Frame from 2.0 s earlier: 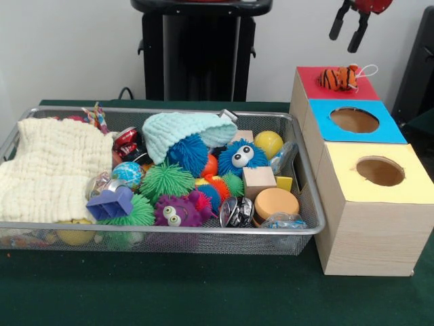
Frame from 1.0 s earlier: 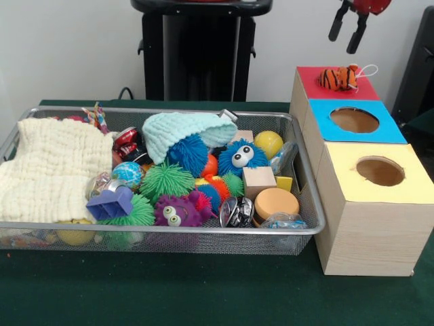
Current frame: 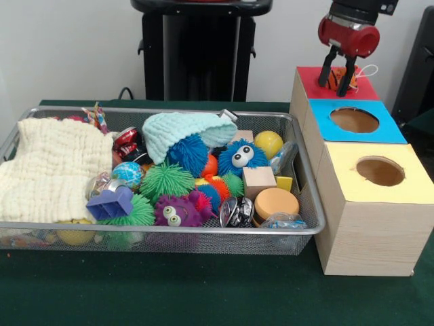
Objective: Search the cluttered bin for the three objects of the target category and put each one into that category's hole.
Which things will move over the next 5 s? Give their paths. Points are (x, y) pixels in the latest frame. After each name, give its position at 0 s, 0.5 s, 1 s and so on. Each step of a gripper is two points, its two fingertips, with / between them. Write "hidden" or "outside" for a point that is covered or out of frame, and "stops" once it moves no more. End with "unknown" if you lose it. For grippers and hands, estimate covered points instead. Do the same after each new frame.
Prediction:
orange striped plush tiger: (338, 79) (339, 79) (339, 79) (341, 70) (346, 68) (349, 71) stops
gripper: (333, 94)/(318, 86) (334, 97)/(319, 90) (335, 96)/(319, 90) (335, 84)/(321, 76) (338, 56)/(326, 46) (339, 55)/(326, 45) (340, 53)/(327, 44) (344, 49)/(331, 41) (330, 50)/(318, 41) (313, 56)/(304, 47) (314, 57)/(305, 48)

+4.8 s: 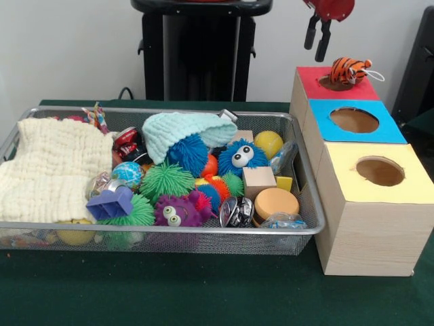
gripper: (314, 57)/(304, 48) (312, 58)/(303, 48) (298, 62)/(289, 52) (298, 59)/(288, 49) (343, 38)/(328, 29) (370, 36)/(353, 27) (368, 47)/(351, 38) (361, 62)/(344, 55) (360, 62)/(345, 54) (366, 53)/(350, 46) (372, 36)/(356, 27)

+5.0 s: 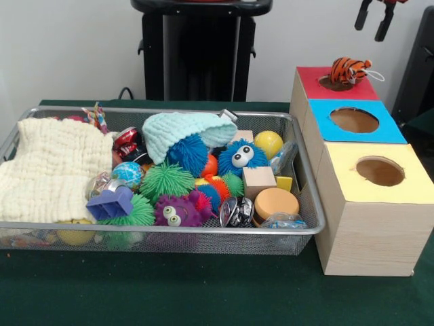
gripper: (372, 36)/(356, 27) (374, 32)/(358, 24) (370, 41)/(354, 32) (373, 51)/(356, 43) (386, 50)/(369, 43) (404, 44)/(388, 37) (413, 36)/(396, 30) (403, 34)/(387, 28) (391, 45)/(376, 39) (383, 59)/(369, 53) (373, 70)/(360, 64)

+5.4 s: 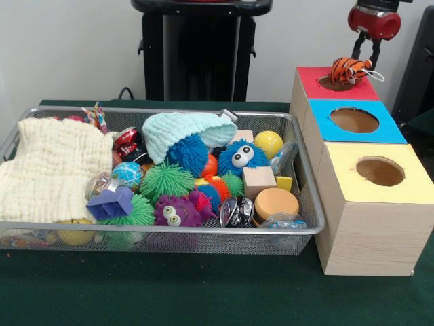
orange striped plush tiger: (349, 71) (349, 71) (349, 71) (349, 71) (349, 71) (349, 71) (349, 71) (349, 71) (349, 71) (349, 71) (341, 76)
gripper: (361, 72)/(349, 66) (354, 70)/(343, 63) (358, 67)/(346, 61) (354, 52)/(342, 46) (351, 47)/(339, 41) (346, 51)/(335, 45) (347, 55)/(335, 49) (353, 57)/(341, 50) (359, 61)/(346, 54) (357, 60)/(344, 52) (337, 65)/(327, 58)

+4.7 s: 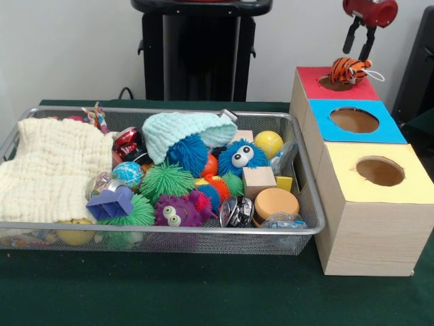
orange striped plush tiger: (349, 71) (336, 80) (336, 80) (336, 80) (337, 79) (342, 71) (341, 72) (338, 79) stops
gripper: (353, 60)/(342, 53) (321, 73)/(312, 67) (316, 79)/(305, 73) (317, 78)/(307, 71) (325, 70)/(314, 64) (328, 60)/(317, 53) (326, 60)/(316, 53) (323, 59)/(313, 53) (323, 55)/(314, 49) (331, 52)/(321, 45) (330, 61)/(319, 53)

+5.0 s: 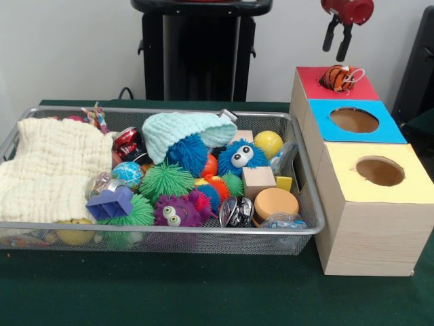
gripper: (330, 60)/(320, 52) (324, 71)/(314, 63) (316, 89)/(306, 80) (311, 99)/(301, 91) (319, 81)/(310, 72) (323, 57)/(313, 46) (321, 59)/(312, 49) (282, 82)/(275, 73) (268, 86)/(261, 77) (273, 73)/(265, 64) (252, 73)/(244, 63)

